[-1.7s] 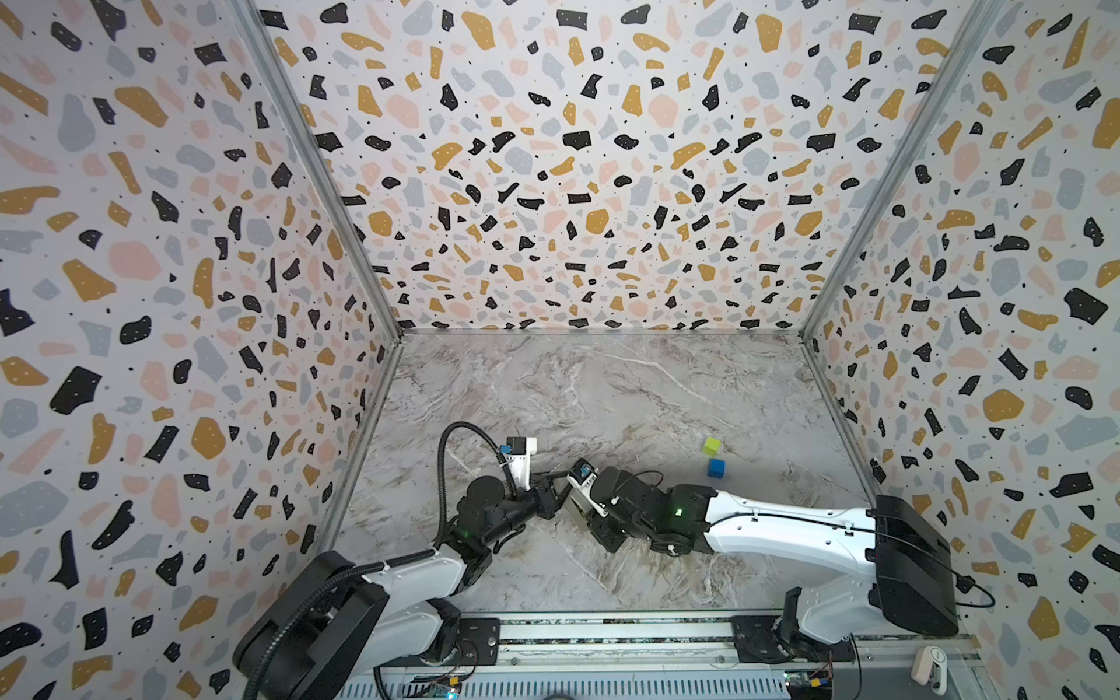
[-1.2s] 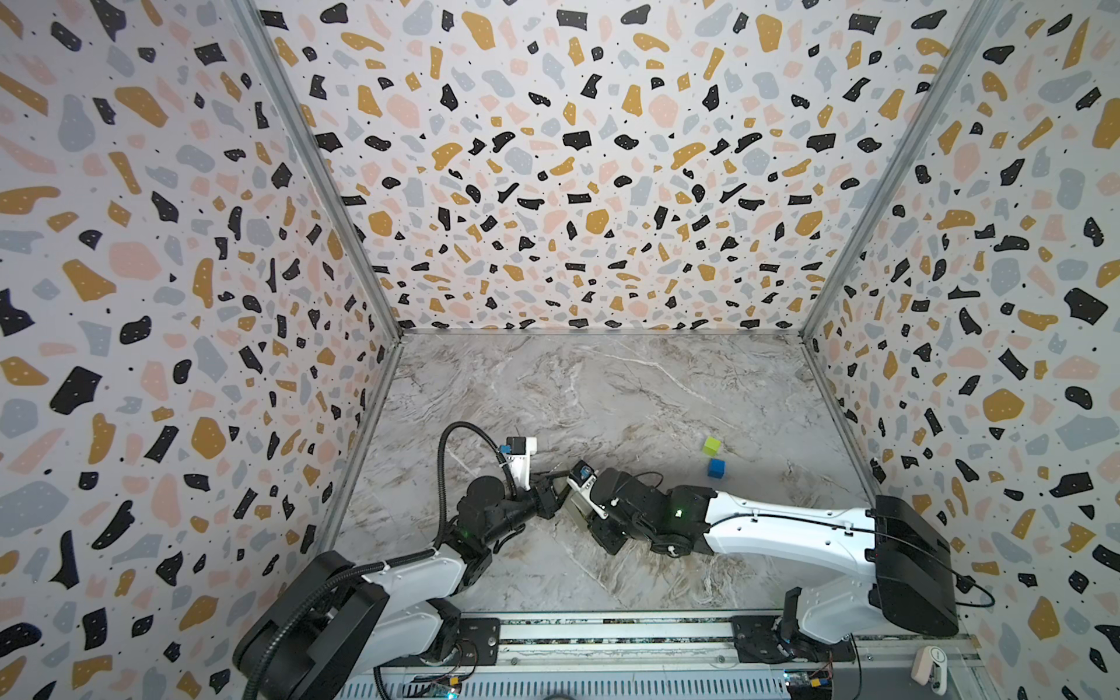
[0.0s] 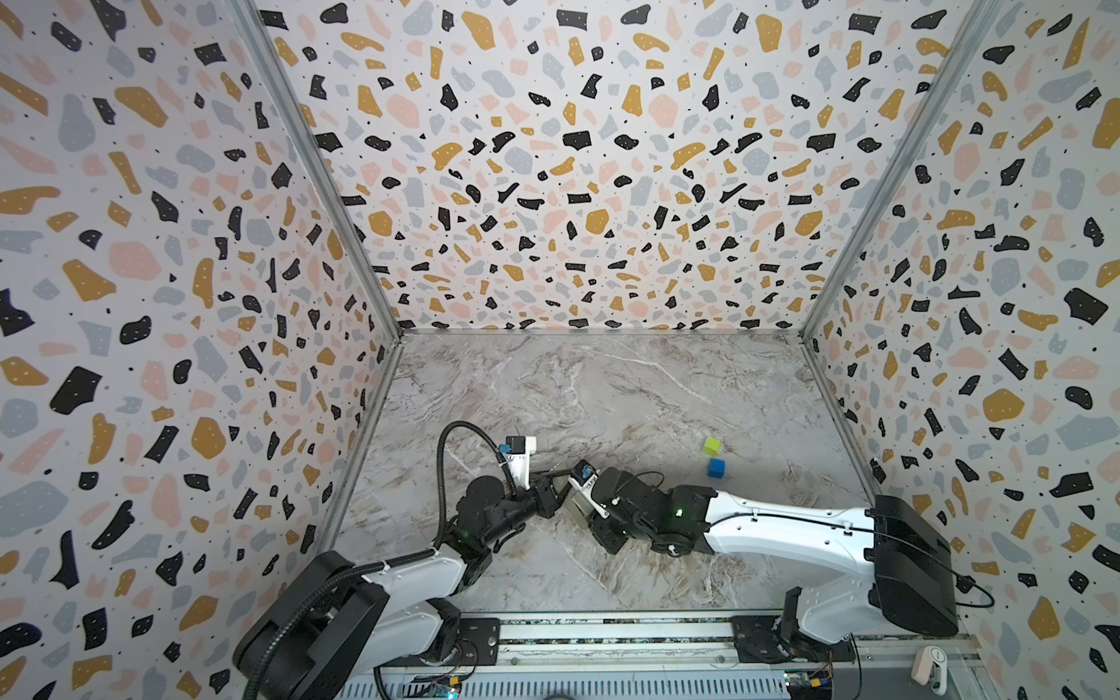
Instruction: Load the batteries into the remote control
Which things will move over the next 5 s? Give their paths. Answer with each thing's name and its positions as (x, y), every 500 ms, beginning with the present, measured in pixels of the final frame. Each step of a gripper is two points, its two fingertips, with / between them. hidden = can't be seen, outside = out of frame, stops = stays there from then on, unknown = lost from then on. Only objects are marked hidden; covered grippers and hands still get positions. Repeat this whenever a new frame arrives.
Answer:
robot's right gripper: (589, 518)/(597, 509) (586, 517)/(594, 508) (587, 514)/(595, 505) (587, 511)/(596, 502) (586, 510)/(594, 502) (586, 510)/(594, 501) (587, 510)/(596, 501) (583, 509)/(596, 494) (584, 510)/(602, 489) (596, 512)/(613, 493) (599, 515)/(615, 498)

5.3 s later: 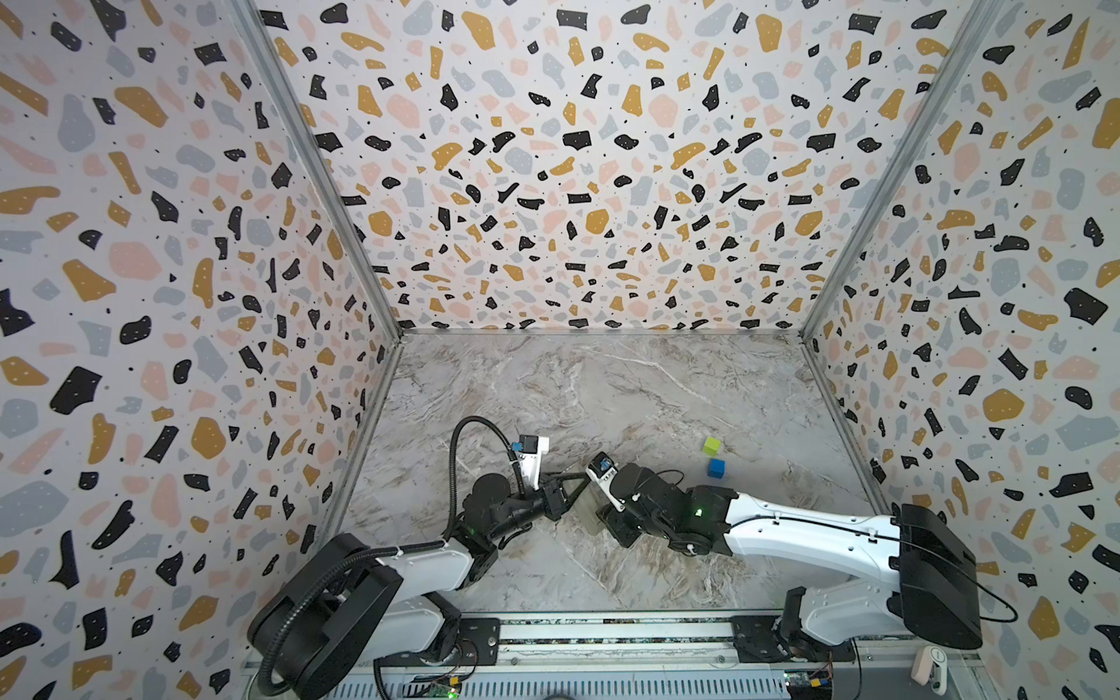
white remote control: (593, 499) (590, 495) (585, 491) (581, 488) (579, 486) (603, 468) (603, 471) (601, 478) (600, 483) (597, 473) (581, 460)
robot's left gripper: (585, 476)/(590, 478) (580, 475)/(585, 476) (574, 461)/(579, 461) (568, 460)/(573, 458) (568, 460)/(573, 458) (566, 461)/(584, 459) (575, 457)/(597, 481) (600, 472)/(612, 506) (607, 466)/(615, 491) (606, 463)/(615, 484) (572, 427)/(595, 433)
robot's right gripper: (598, 513)/(614, 497) (594, 511)/(610, 494) (588, 512)/(612, 483) (577, 509)/(600, 482) (576, 505)/(591, 485) (596, 496)/(611, 478) (609, 499)/(617, 476) (611, 511)/(609, 485) (611, 522)/(604, 496) (612, 525)/(604, 485) (623, 493)/(643, 452)

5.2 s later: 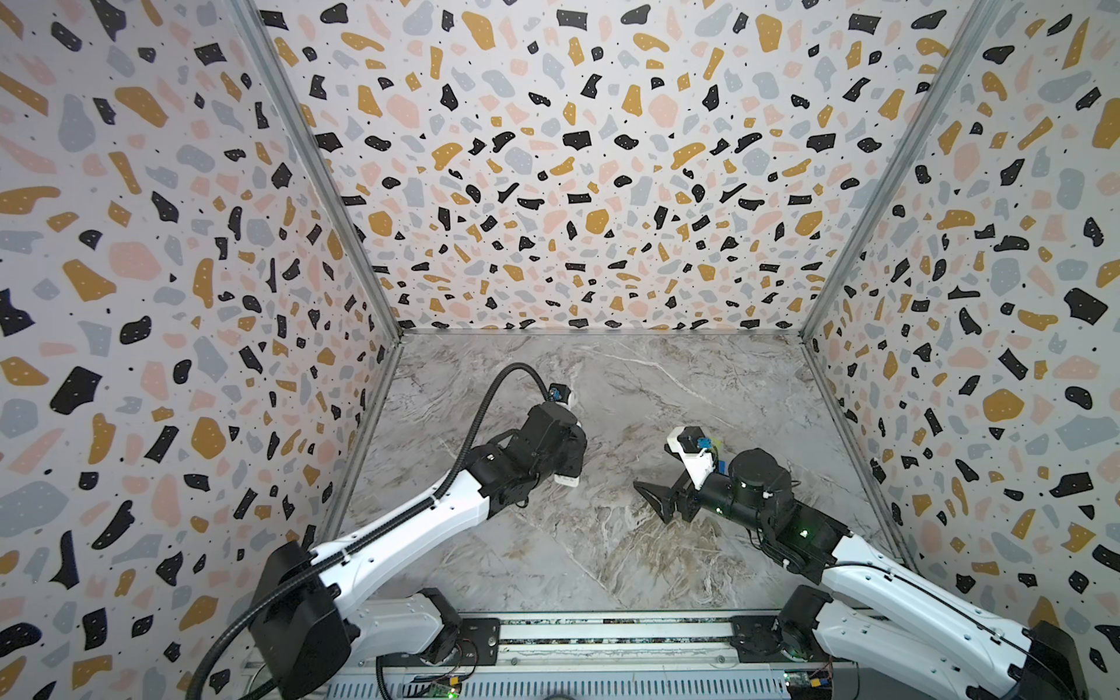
white remote control: (571, 457) (554, 476) stops
robot's left gripper: (560, 439)/(583, 443) (544, 467)/(566, 468) (542, 469)/(564, 471) (523, 462)/(565, 463) (466, 437)/(514, 427) (412, 462)/(459, 440) (401, 469)/(447, 444) (403, 464)/(451, 441) (400, 464)/(447, 442) (405, 453)/(451, 435) (407, 453)/(453, 434)
robot's right gripper: (635, 484)/(664, 449) (646, 484)/(680, 450) (651, 482)/(685, 449) (655, 477)/(691, 446) (701, 447)/(747, 433) (741, 451)/(790, 454) (738, 452)/(787, 453) (736, 448)/(784, 448) (730, 438)/(776, 436) stops

